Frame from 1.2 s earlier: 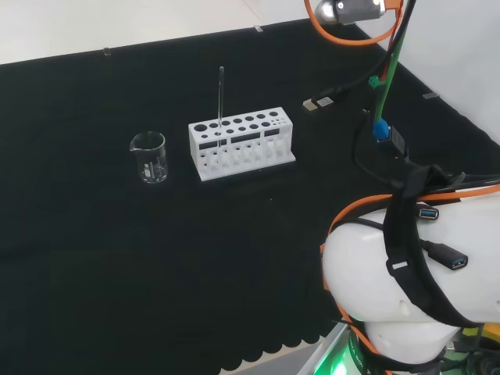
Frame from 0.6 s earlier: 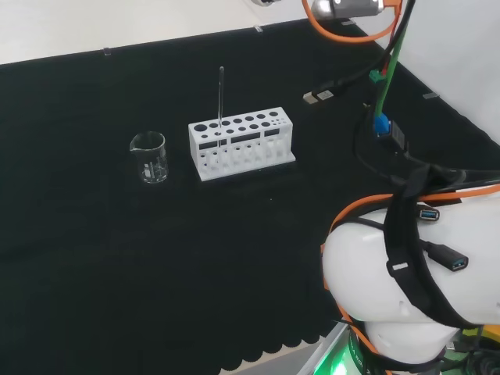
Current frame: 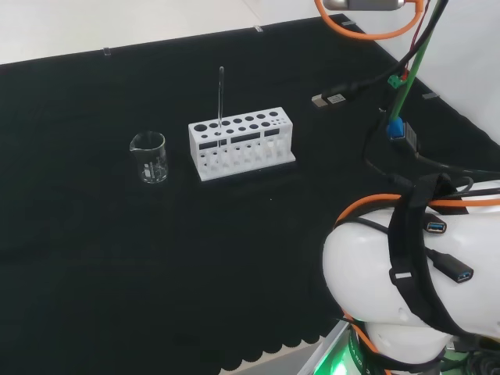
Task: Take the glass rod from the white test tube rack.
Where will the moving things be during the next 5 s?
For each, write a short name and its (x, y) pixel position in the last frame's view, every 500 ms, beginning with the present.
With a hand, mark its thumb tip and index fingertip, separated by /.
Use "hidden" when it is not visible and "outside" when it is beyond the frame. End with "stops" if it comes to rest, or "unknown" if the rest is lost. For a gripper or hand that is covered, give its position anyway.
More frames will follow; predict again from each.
robot hand: outside outside outside outside outside outside (221, 28)/(223, 19) (220, 37)/(222, 27) (218, 52)/(219, 42) (216, 65)/(218, 54) (215, 78)/(217, 66)

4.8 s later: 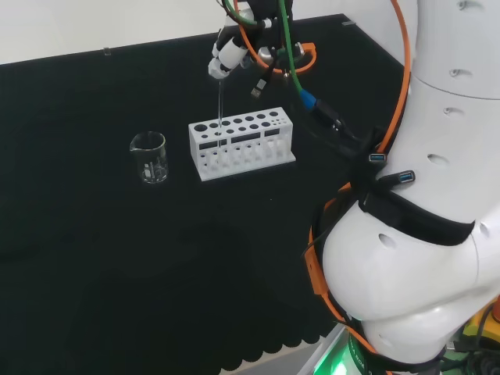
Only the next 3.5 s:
clear glass rod: (220, 115) (220, 115) (220, 115) (220, 114) (221, 111) (221, 97) (220, 69) (220, 57)
robot hand: (216, 73)/(217, 61) (214, 85)/(216, 74) (219, 93)/(217, 81) (218, 94)/(215, 84) (222, 86)/(219, 81) (228, 77)/(221, 75) (229, 57)/(221, 56) (229, 47)/(221, 44)

